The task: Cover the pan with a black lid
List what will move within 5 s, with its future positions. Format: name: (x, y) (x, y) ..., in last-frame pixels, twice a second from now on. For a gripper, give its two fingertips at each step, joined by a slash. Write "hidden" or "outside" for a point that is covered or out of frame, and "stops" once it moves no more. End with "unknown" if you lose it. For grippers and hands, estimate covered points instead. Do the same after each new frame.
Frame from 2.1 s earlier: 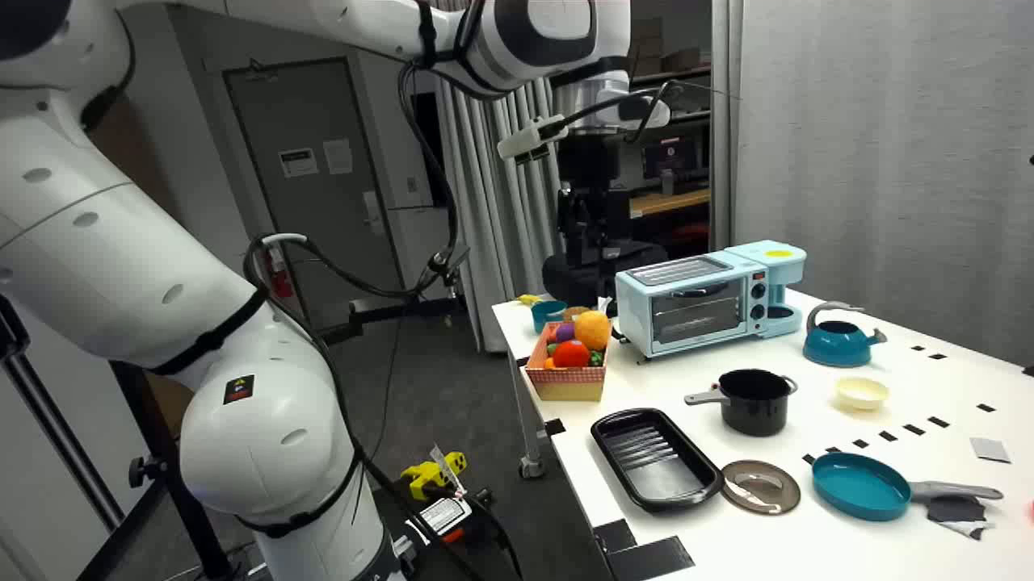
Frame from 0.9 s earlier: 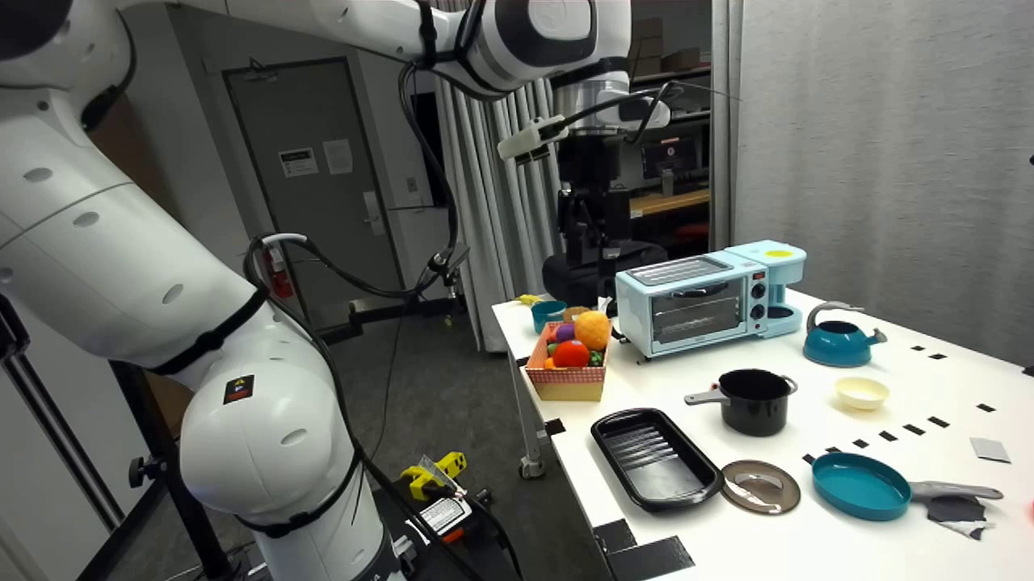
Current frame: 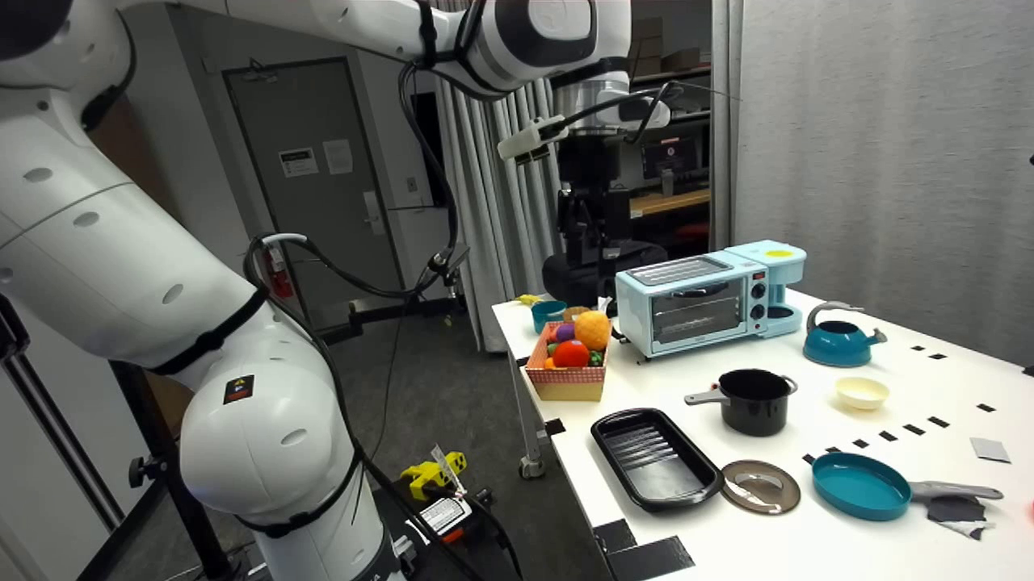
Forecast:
gripper: (609, 277)/(579, 267) (609, 277)/(579, 267) (609, 277)/(579, 267) (627, 295)/(597, 283) (691, 320)/(658, 301) (760, 350)/(723, 326) (791, 381)/(752, 354) (793, 379)/(754, 352) (780, 401)/(744, 373) (773, 437)/(744, 406) (772, 471)/(748, 437)

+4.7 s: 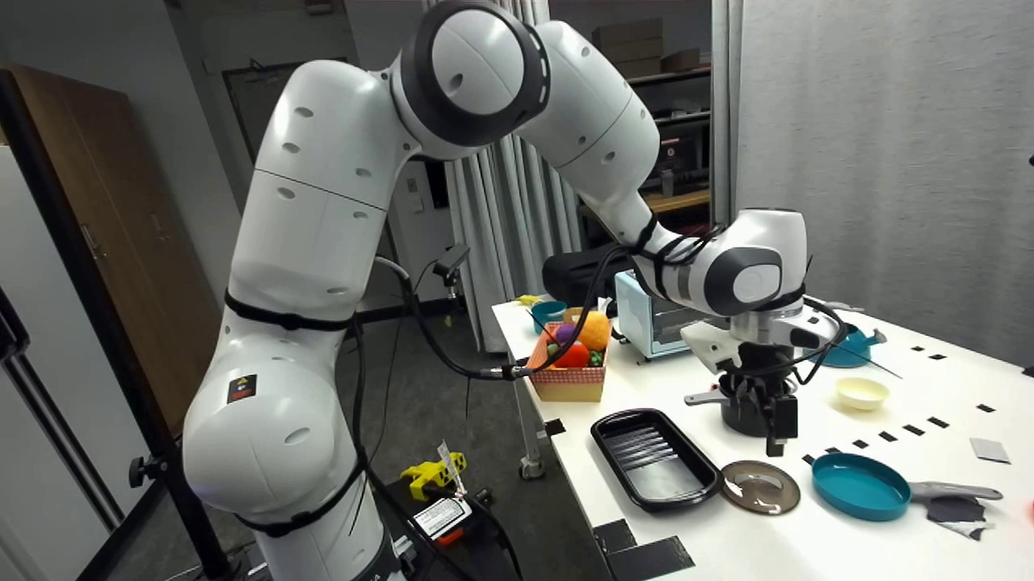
dark glass lid: (759, 487) (759, 487) (759, 487) (759, 487) (762, 481) (768, 479) (778, 470) (793, 458) (816, 450) (843, 453) (859, 466)
gripper: (773, 454)/(747, 422) (769, 477)/(748, 442) (770, 491)/(752, 454) (774, 504)/(756, 467) (776, 492)/(766, 472) (776, 480)/(772, 473) (786, 469)/(783, 462) (799, 453)/(795, 446) (830, 452)/(825, 445) (854, 453)/(850, 446) (872, 466)/(869, 459)

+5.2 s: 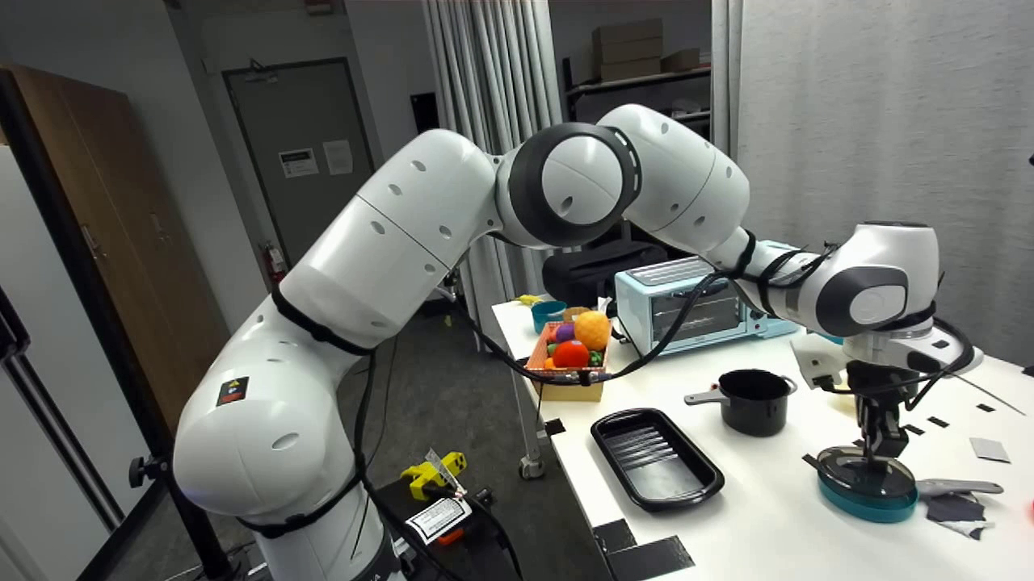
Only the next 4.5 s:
gripper: (877, 472)/(873, 464) (882, 471)/(878, 464) (886, 468)/(882, 461) (885, 481)/(881, 474) (886, 492)/(875, 468) (894, 475)/(872, 438) (898, 437)/(868, 399) (860, 399)/(825, 362) (838, 383)/(800, 347) (835, 386)/(798, 349)

